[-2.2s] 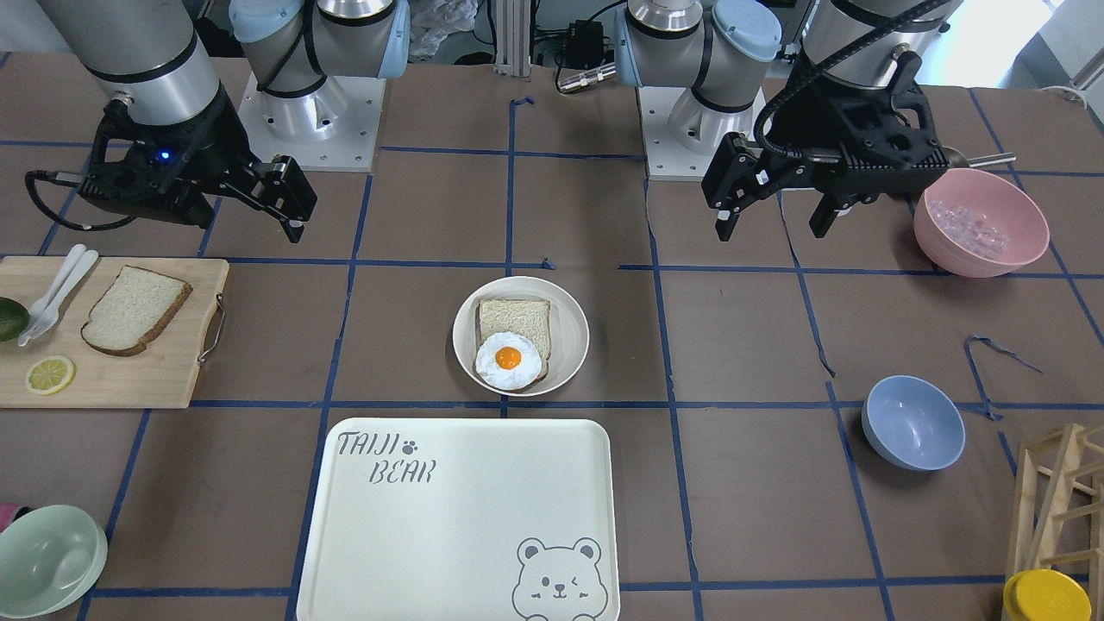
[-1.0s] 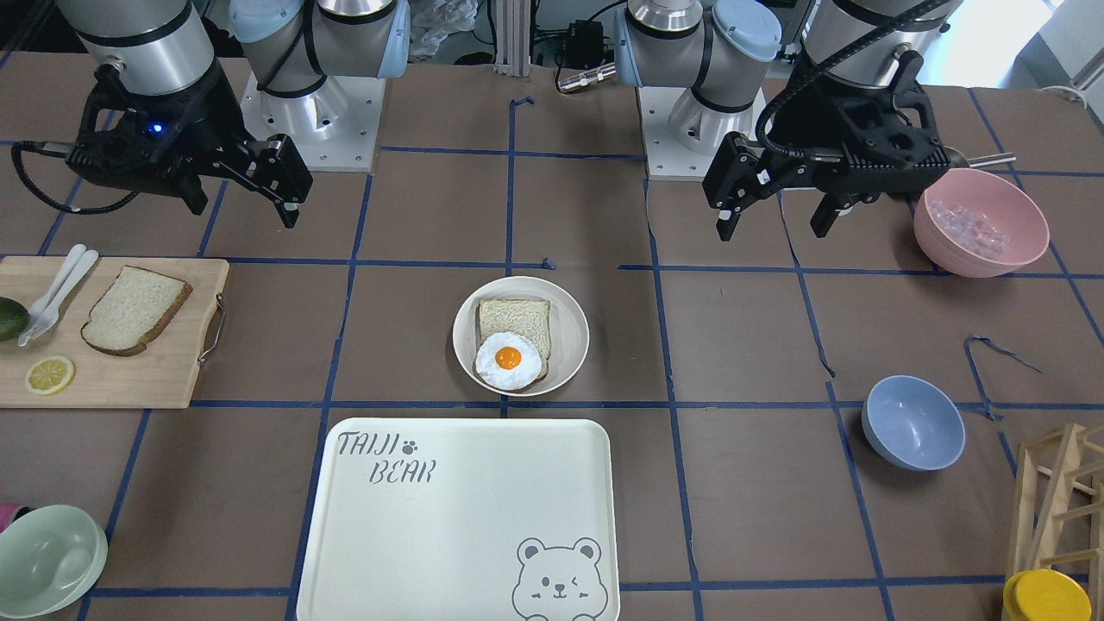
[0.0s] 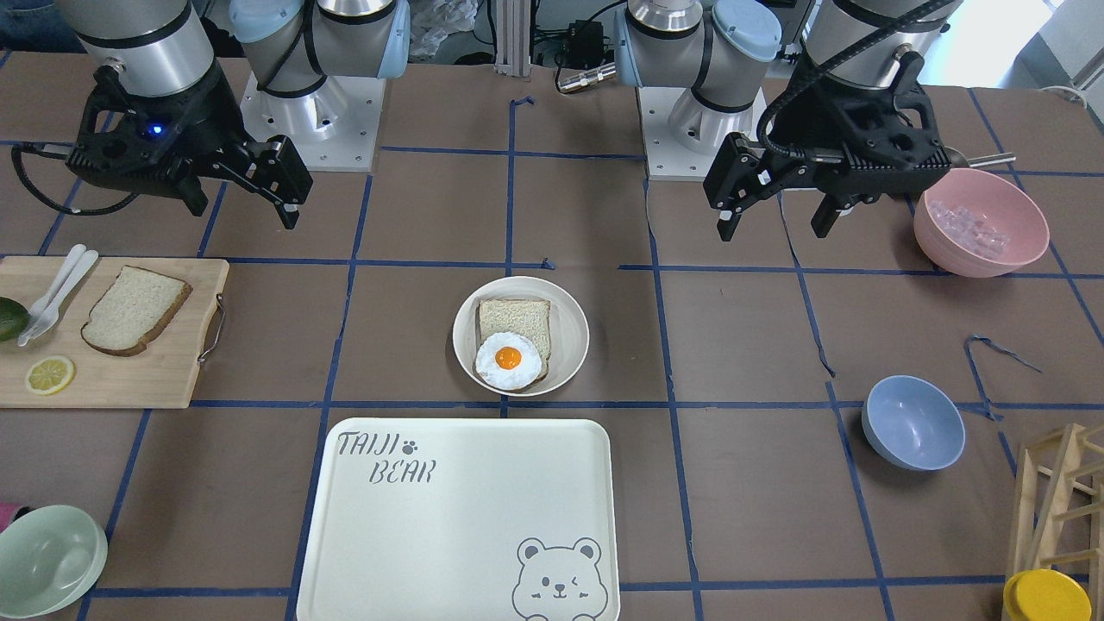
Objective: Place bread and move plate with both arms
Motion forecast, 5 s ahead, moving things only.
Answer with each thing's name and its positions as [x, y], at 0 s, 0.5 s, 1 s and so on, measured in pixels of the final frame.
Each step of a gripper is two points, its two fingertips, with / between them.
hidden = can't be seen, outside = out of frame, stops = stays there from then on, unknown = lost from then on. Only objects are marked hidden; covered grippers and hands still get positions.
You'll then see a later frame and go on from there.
robot's right gripper: [290, 223]/[206, 210] [288, 223]/[204, 210] [286, 223]/[203, 209] [219, 250]/[142, 229] [160, 301]/[95, 273] [146, 346]/[91, 317] [145, 359]/[95, 328] [147, 359]/[107, 333] [148, 354]/[110, 329] [145, 346]/[125, 332] [139, 341]/[127, 333]

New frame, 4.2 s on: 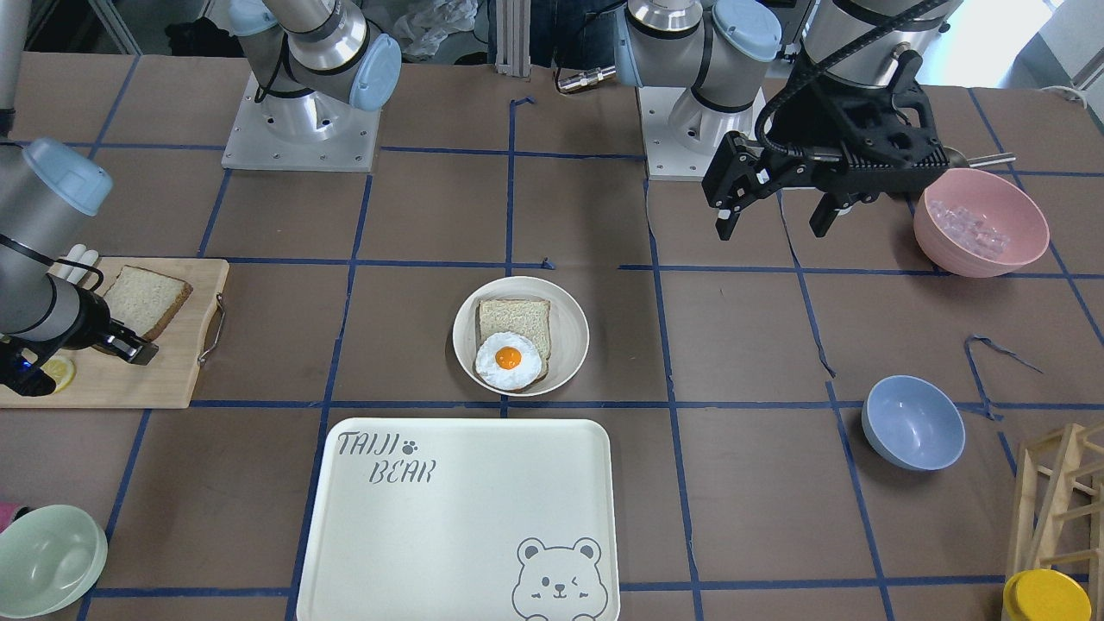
brown-crusted bread slice: [136, 309] [135, 307] [134, 305] [144, 302] [166, 298] [189, 293] [351, 287] [458, 294] [512, 312] [519, 323] [519, 334]
robot's right gripper: [151, 352]/[115, 328] [142, 343]/[128, 333] [134, 337]/[127, 333] [122, 329]/[120, 328] [108, 309]/[106, 308] [184, 304]/[181, 303] [355, 298]/[352, 297] [478, 286]/[475, 285] [516, 300]/[514, 300] [523, 314]/[521, 314] [542, 330]/[522, 325]

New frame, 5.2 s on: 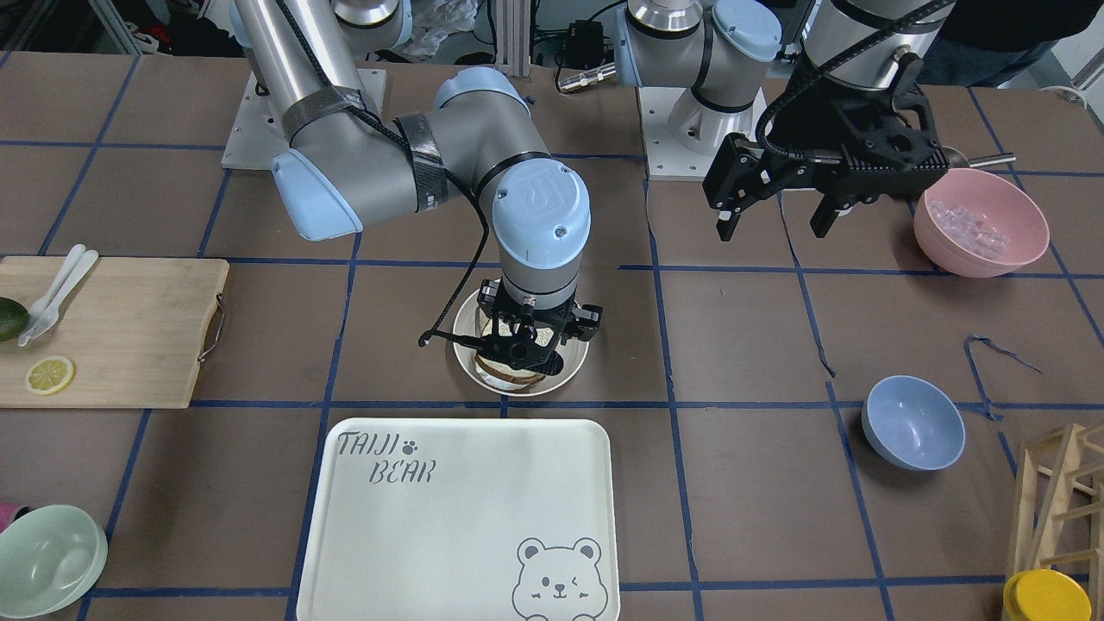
robot's left gripper: [812, 231]/[726, 235] [811, 231]/[725, 235] [782, 230]/[700, 235] [696, 266]/[621, 272] [645, 308]/[581, 311] [632, 312]/[573, 315] [623, 325]/[566, 324] [628, 336]/[573, 334] [619, 335]/[568, 335] [600, 332]/[565, 332] [586, 333]/[577, 333]
robot's right gripper: [559, 335]/[514, 324] [491, 346]/[417, 334] [314, 308]/[227, 301] [255, 234]/[162, 229] [261, 220]/[170, 215] [274, 225]/[186, 218] [282, 228]/[196, 219] stops

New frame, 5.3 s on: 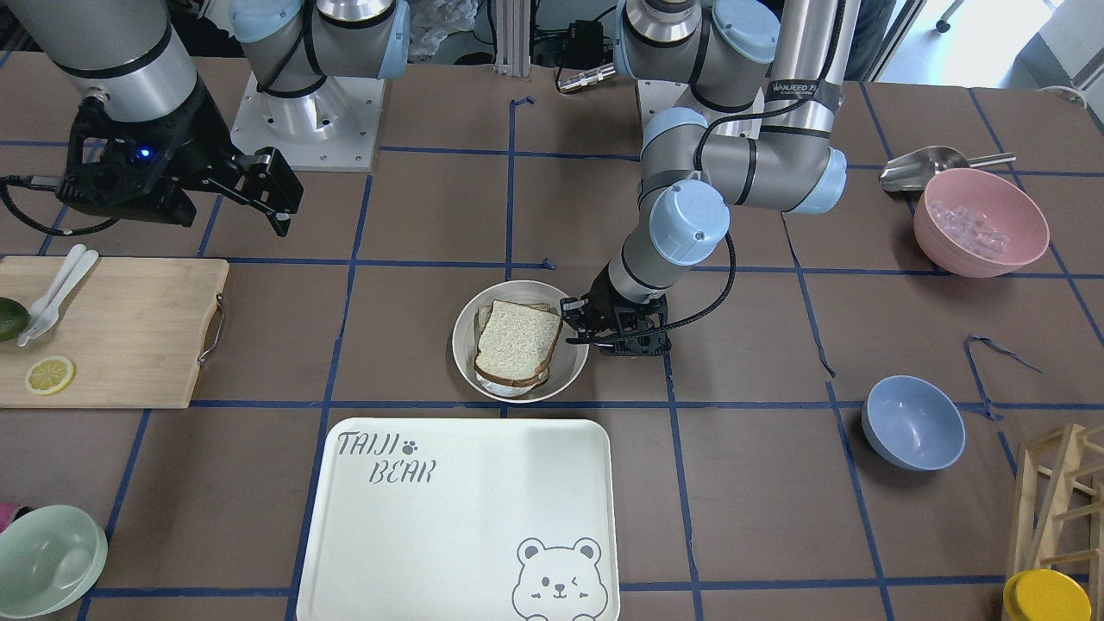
brown-crusted bread slice: [516, 343] [515, 351] [508, 378] [498, 419] [484, 497] [475, 523] stops
round white plate: [521, 342] [520, 349] [513, 376] [503, 417] [492, 498] [485, 524] [482, 524] stops
bread slice with fried egg: [512, 347] [511, 355] [504, 385] [494, 428] [482, 506] [475, 531] stops
robot's left gripper: [583, 334]/[581, 334] [584, 340]/[582, 340] [583, 345]/[580, 345] [579, 401]/[576, 401] [568, 487]/[565, 488] [562, 511]/[560, 511] [555, 504]/[552, 504] [557, 497]/[552, 497] [584, 492]/[547, 495] [654, 427]/[584, 429] [745, 281]/[655, 276]

